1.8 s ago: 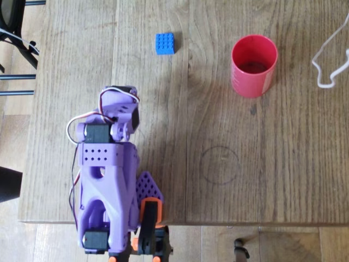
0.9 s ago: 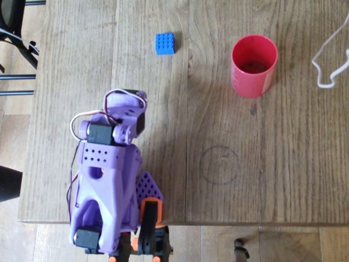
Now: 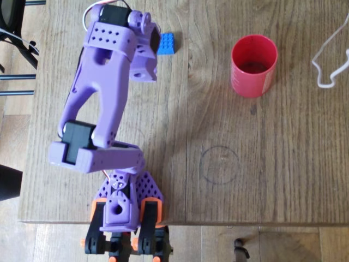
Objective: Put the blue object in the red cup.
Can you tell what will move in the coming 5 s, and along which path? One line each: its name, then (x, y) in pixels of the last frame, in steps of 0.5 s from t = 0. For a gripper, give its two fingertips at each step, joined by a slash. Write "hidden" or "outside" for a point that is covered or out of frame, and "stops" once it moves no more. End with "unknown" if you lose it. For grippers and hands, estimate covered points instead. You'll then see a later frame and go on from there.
blue building brick: (165, 44) (165, 44) (165, 44) (165, 44) (165, 44) (165, 44) (166, 45) hidden hidden hidden (256, 42)
purple gripper: (155, 79)/(154, 73) (137, 54)/(137, 46) (148, 30)/(149, 11) (156, 35)/(157, 10) (156, 35)/(157, 10) (163, 46)/(164, 21) (170, 56)/(171, 33) outside outside outside (258, 54)/(266, 29)

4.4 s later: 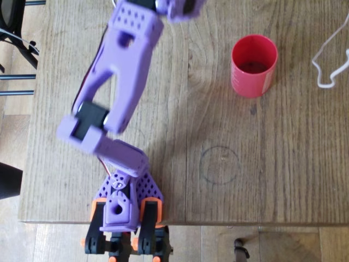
blue building brick: hidden (256, 42) (252, 40) (249, 39) (247, 41) (253, 58) (259, 75) stops
purple gripper: outside (258, 54)/(267, 29) (255, 53)/(262, 28) (252, 52)/(257, 26) (251, 51)/(255, 23) (257, 55)/(263, 11) (264, 58)/(270, 0) (262, 58)/(272, 23) (254, 51)/(255, 43) outside (87, 23)/(82, 20)

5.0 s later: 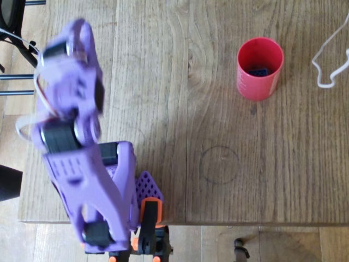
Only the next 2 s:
purple gripper: (87, 23)/(82, 20) (110, 66)/(108, 62) (129, 100)/(128, 96) stops

